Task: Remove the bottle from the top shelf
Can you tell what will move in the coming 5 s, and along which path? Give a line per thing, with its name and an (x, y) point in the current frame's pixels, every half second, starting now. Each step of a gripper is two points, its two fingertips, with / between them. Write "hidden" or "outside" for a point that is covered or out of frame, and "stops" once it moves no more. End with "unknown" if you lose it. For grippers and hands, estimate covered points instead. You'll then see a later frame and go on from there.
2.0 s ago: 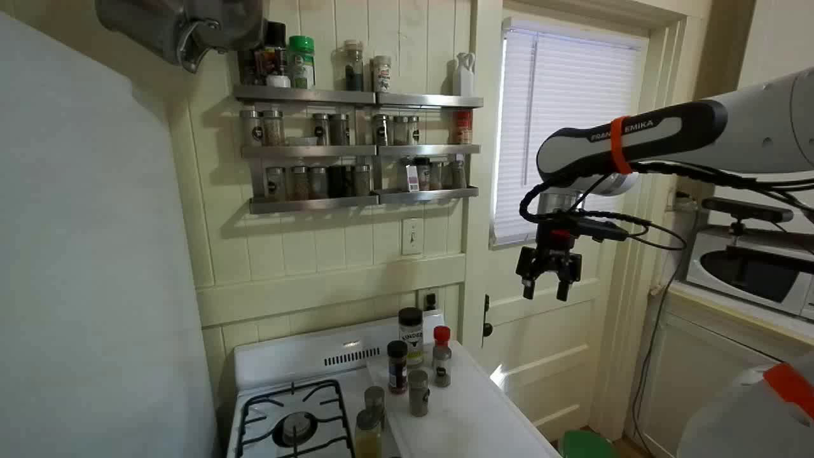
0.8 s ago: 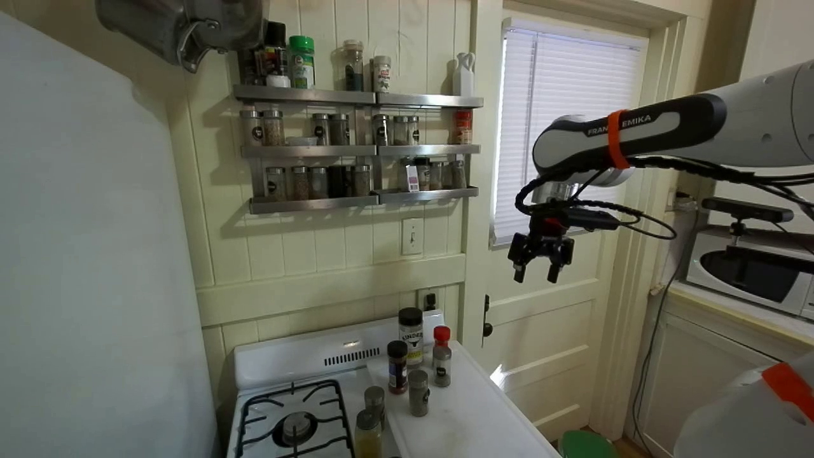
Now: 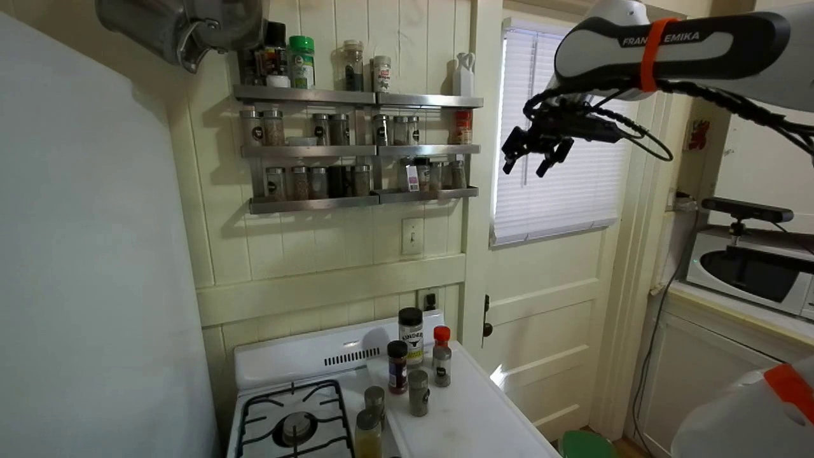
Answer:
white-labelled spice bottle: (382, 75) (382, 75) (382, 75) (382, 75) (382, 75) (382, 75) (382, 75) (382, 75) (382, 75) (399, 55) (417, 39)
gripper: (539, 176)/(508, 174) (516, 117)/(490, 117) (475, 70)/(448, 66) (473, 67)/(445, 63) (464, 66)/(436, 62) (428, 71)/(400, 67) (408, 74)/(379, 70) (397, 75)/(375, 72) (390, 74)/(376, 73) (406, 46)/(392, 44) (427, 31)/(412, 27)

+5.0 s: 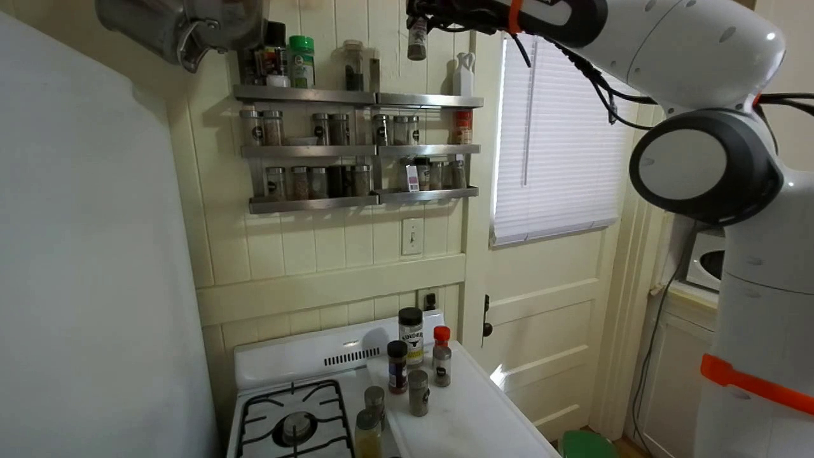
white-labelled spice bottle: (417, 39) (416, 59) (401, 107) (406, 168) (422, 207) (431, 263) (438, 325) hidden hidden hidden hidden
gripper: (427, 31)/(412, 27) (425, 46)/(408, 42) (409, 94)/(391, 91) (415, 180)/(396, 180) (433, 206)/(415, 207) (421, 228)/(402, 232) (432, 300)/(415, 307) (449, 328)/(432, 334) (449, 332)/(432, 339) (454, 354)/(436, 359) (457, 356)/(438, 360)

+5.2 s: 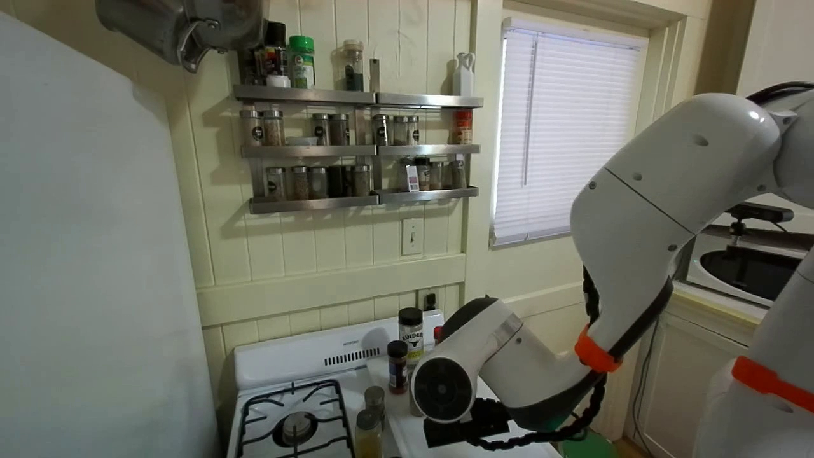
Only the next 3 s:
gripper: (460, 364)/(442, 368) (466, 370)/(449, 373) (462, 372)/(444, 375) (465, 372)/(433, 376) (465, 366)/(427, 370) (474, 368)/(434, 372) (463, 355)/(422, 366)

